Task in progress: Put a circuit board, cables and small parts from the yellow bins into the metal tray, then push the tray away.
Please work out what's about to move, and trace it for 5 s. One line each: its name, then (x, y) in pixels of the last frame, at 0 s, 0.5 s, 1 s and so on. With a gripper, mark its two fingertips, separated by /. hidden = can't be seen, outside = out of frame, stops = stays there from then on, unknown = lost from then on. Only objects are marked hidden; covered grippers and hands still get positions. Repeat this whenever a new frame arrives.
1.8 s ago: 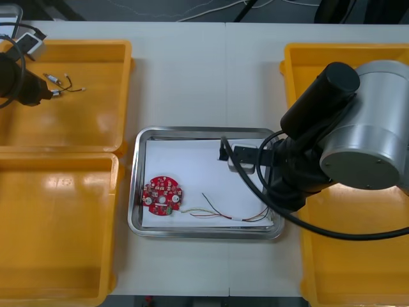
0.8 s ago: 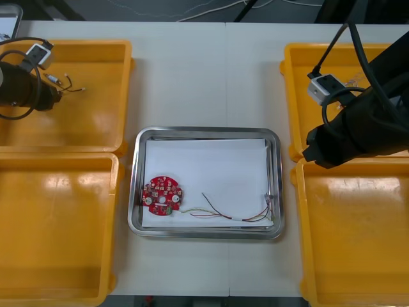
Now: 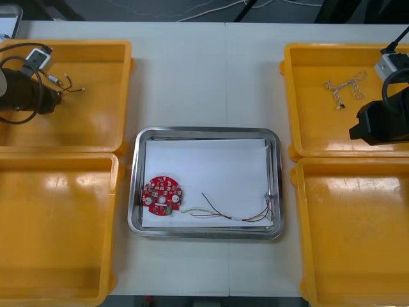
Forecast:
white twisted cable with black connector: (346, 88) (346, 88) (346, 88) (346, 88) (346, 88) (346, 88) (346, 88) (345, 88) (347, 86) (357, 97) (357, 107)
robot's left gripper: (59, 99)/(42, 91) (50, 96)/(50, 96) (56, 102)/(55, 102) (54, 115)/(54, 115) (54, 111)/(51, 110) (56, 110)/(41, 102) (51, 103)/(33, 100) (54, 99)/(36, 95) (63, 97)/(44, 93) (63, 99)/(45, 96) (62, 100)/(44, 97)
robot's right gripper: (352, 136)/(377, 134) (366, 129)/(391, 132) (360, 98)/(383, 101) (352, 90)/(373, 92) (336, 89)/(356, 91) (329, 93)/(348, 94) (328, 96)/(343, 97) (335, 95)/(335, 95) (339, 93)/(339, 93) (350, 104)/(351, 104) (350, 113)/(353, 113)

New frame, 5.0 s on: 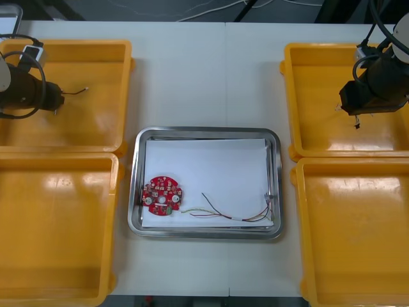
small silver motor with curled black lead: (57, 99) hidden hidden hidden (53, 99) (49, 94) (48, 94) (86, 105) (124, 114) hidden hidden
white twisted cable with black connector: (357, 107) (349, 115) (341, 123) (339, 125) (339, 125) (339, 125) (339, 125) (339, 125) (336, 121) (337, 111) (347, 102)
robot's left gripper: (62, 100)/(44, 97) (66, 102)/(48, 99) (60, 101)/(53, 100) (59, 101)/(53, 99) (57, 99)/(51, 98) (51, 91)/(45, 89) (50, 92)/(43, 90) (92, 106)/(85, 104) (138, 118)/(130, 118) (159, 150)/(152, 149) (159, 159)/(151, 158)
robot's right gripper: (350, 113)/(353, 113) (341, 114)/(362, 113) (345, 109)/(367, 114) (347, 105)/(366, 116) (335, 110)/(350, 123) (329, 116)/(343, 129) (324, 117)/(337, 131) (325, 116)/(338, 129) (331, 122)/(331, 122) (334, 112)/(335, 113) (346, 102)/(346, 102)

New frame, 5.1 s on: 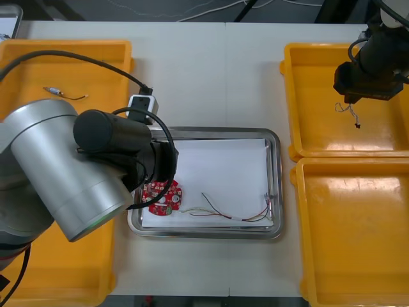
white twisted cable with black connector: (350, 100) (352, 92) (351, 100) (350, 104) (346, 106) (343, 109) (341, 111) (341, 112) (341, 113) (341, 113) (338, 112)
robot's left gripper: (160, 159)/(153, 159) (171, 154)/(164, 153) (166, 158)/(159, 158) (161, 159)/(154, 158) (162, 155)/(155, 154) (167, 151)/(161, 151) (166, 152)/(160, 151) (165, 153)/(159, 152) (173, 153)/(153, 152) (173, 151)/(152, 150) (161, 123)/(139, 124)
robot's right gripper: (348, 102)/(348, 102) (352, 93)/(352, 93) (351, 105)/(352, 105) (350, 108)/(351, 108) (346, 110)/(347, 110) (342, 115)/(343, 115) (342, 117)/(343, 117) stops

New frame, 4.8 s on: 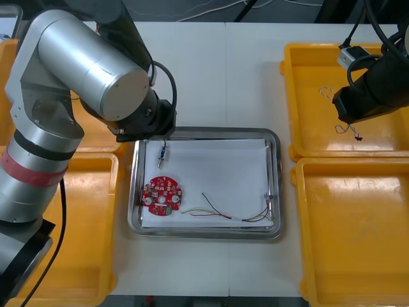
white twisted cable with black connector: (341, 113) (333, 111) (316, 115) (281, 130) (249, 151) (230, 172) (238, 166) (240, 166) (240, 169) stops
robot's left gripper: (166, 131)/(144, 132) (155, 110)/(134, 112) (124, 103)/(103, 104) (82, 97)/(60, 101) (40, 91)/(17, 98) (21, 91)/(0, 101) (22, 82)/(3, 93) (32, 77)/(19, 92) (44, 77)/(32, 93) (50, 80)/(40, 96) (55, 82)/(46, 97)
robot's right gripper: (342, 118)/(342, 118) (335, 115)/(336, 115) (320, 119)/(320, 119) (286, 134)/(286, 134) (256, 152)/(256, 152) (234, 175)/(234, 174) (243, 165)/(243, 164) (242, 177)/(243, 158) (244, 180)/(245, 160) (256, 161)/(261, 141) (264, 138)/(280, 122)

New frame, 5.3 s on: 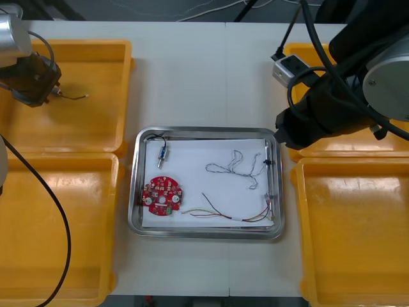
small silver motor with extended black lead: (61, 94) (57, 100) (55, 100) (52, 97) (53, 84) (90, 87) (121, 97) (135, 120) (148, 155) (160, 170) (169, 167)
robot's left gripper: (56, 85)/(47, 100) (55, 95)/(52, 99) (55, 99)/(52, 103) (49, 93)/(45, 97) (47, 79)/(43, 83) (95, 80)/(90, 84) (126, 90)/(120, 93) (142, 108)/(136, 109) (156, 144)/(149, 144) (178, 153)/(171, 153) (180, 156)/(174, 156)
robot's right gripper: (278, 139)/(298, 128) (316, 143)/(339, 140) (358, 154)/(383, 157) (390, 171)/outside (395, 177)/outside (394, 175)/outside (391, 173)/outside stops

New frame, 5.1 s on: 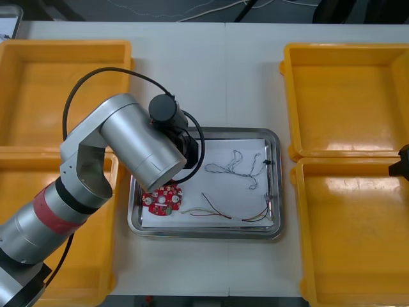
small silver motor with extended black lead: (171, 165) (176, 162) (178, 163) (180, 162) stops
robot's left gripper: (180, 156)/(174, 157) (185, 156)/(179, 157) (186, 157)/(180, 157) (186, 159)/(180, 159) (186, 157)/(181, 157) (185, 157)/(180, 157) (185, 157)/(179, 157) (192, 157)/(172, 158) (192, 152)/(170, 153) (169, 141)/(147, 141) (145, 133)/(122, 130)

